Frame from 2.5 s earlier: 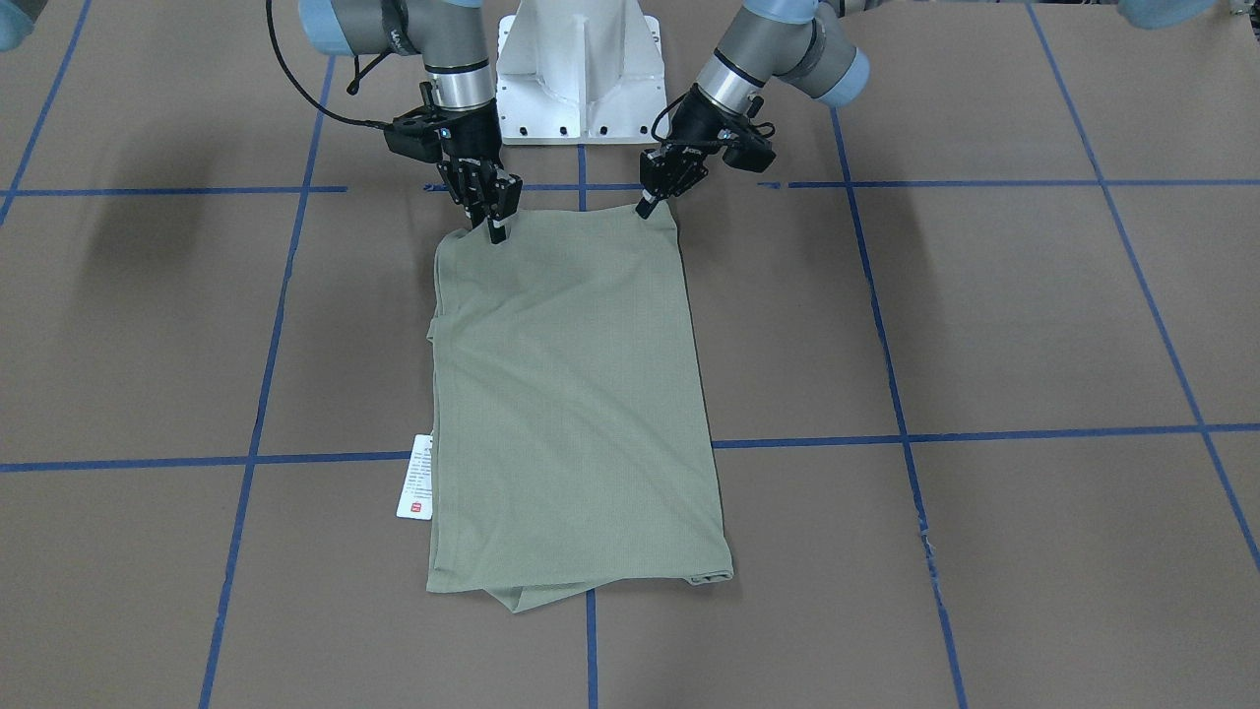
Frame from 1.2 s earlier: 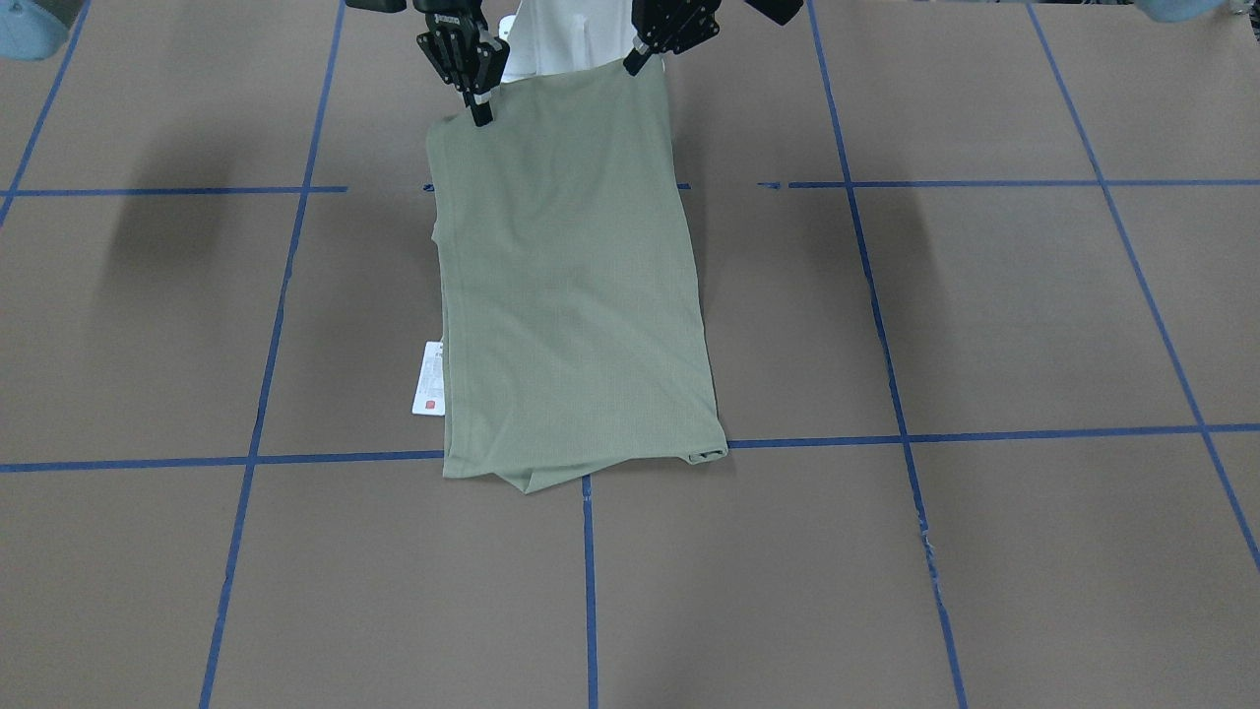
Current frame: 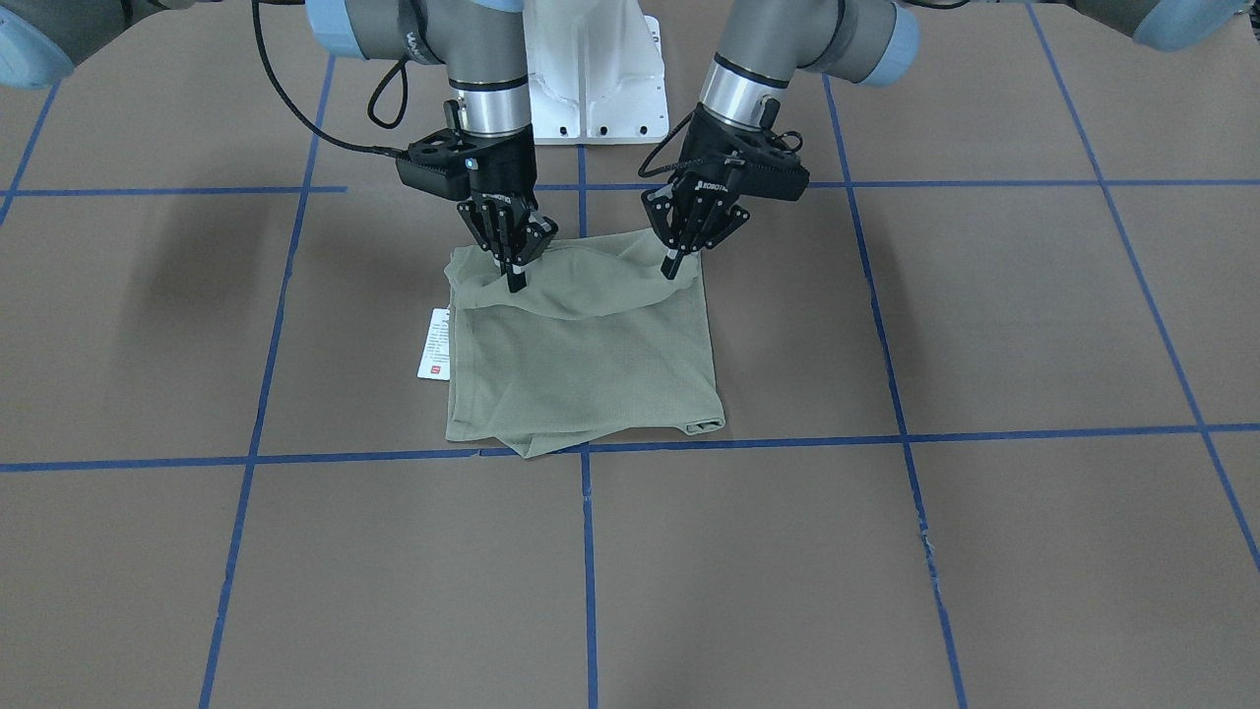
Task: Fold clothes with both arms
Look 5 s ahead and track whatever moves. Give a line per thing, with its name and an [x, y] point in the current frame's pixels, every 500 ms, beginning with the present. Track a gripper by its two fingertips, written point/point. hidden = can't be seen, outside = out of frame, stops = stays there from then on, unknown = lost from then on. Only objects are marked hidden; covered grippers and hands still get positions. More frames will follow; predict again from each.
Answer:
robot's left gripper: [671, 277]/[670, 277] [678, 342]/[676, 342] [688, 374]/[687, 374] [686, 393]/[685, 393] [715, 386]/[668, 380] [750, 372]/[681, 359] [752, 372]/[683, 359] [753, 372]/[685, 359] [736, 382]/[678, 382] [707, 404]/[692, 405] [718, 425]/[708, 426]
robot's right gripper: [516, 290]/[514, 289] [528, 348]/[526, 347] [514, 375]/[511, 374] [507, 384]/[503, 382] [543, 387]/[496, 367] [563, 371]/[500, 351] [527, 419]/[462, 396] [442, 507]/[372, 477] [484, 498]/[410, 477] stops

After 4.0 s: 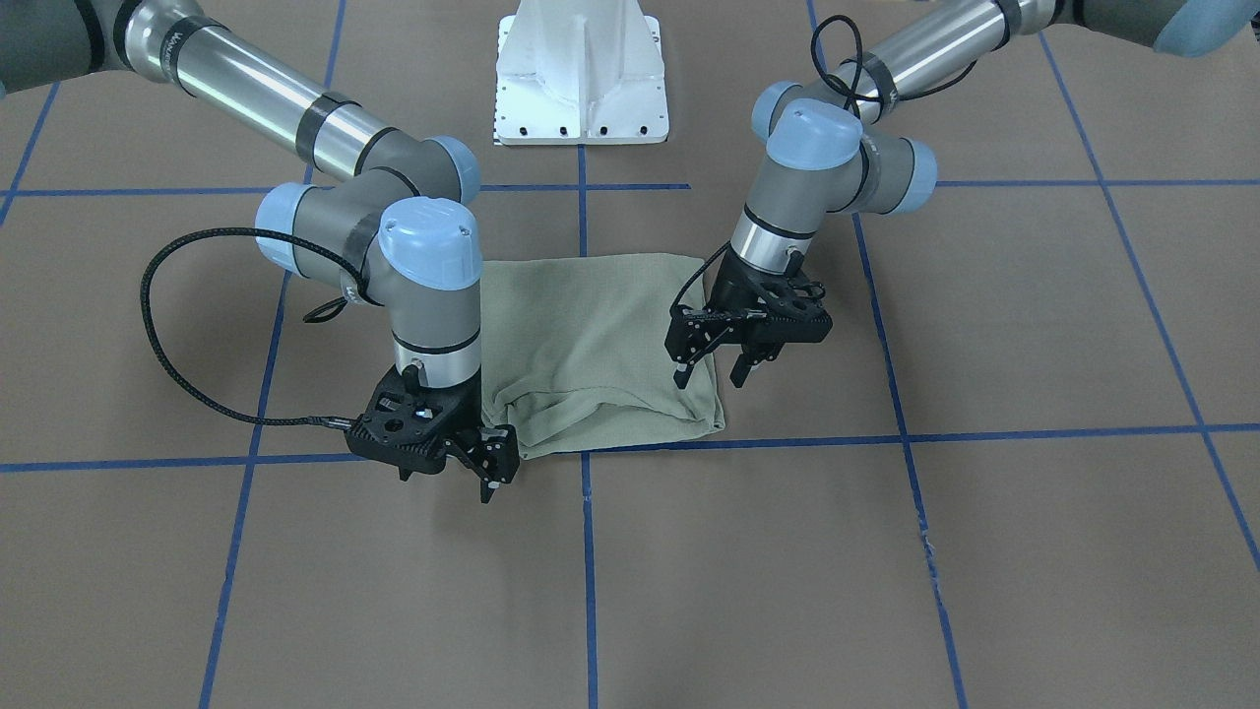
green shirt with tag: [583, 353] [583, 353] [583, 353] [599, 366] [616, 380] stops
robot's left gripper: [737, 381]/[678, 381] [707, 403]/[692, 404] [718, 424]/[707, 425] [728, 437]/[728, 437] [763, 463]/[763, 463] [832, 472]/[786, 468] [1082, 450]/[993, 425] outside/[1228, 353] outside outside outside
robot's right gripper: [483, 498]/[410, 477] [488, 495]/[414, 475] [488, 494]/[414, 475] [484, 495]/[411, 475] [480, 494]/[408, 474] [423, 501]/[343, 491] [129, 502]/[30, 521] outside outside outside outside

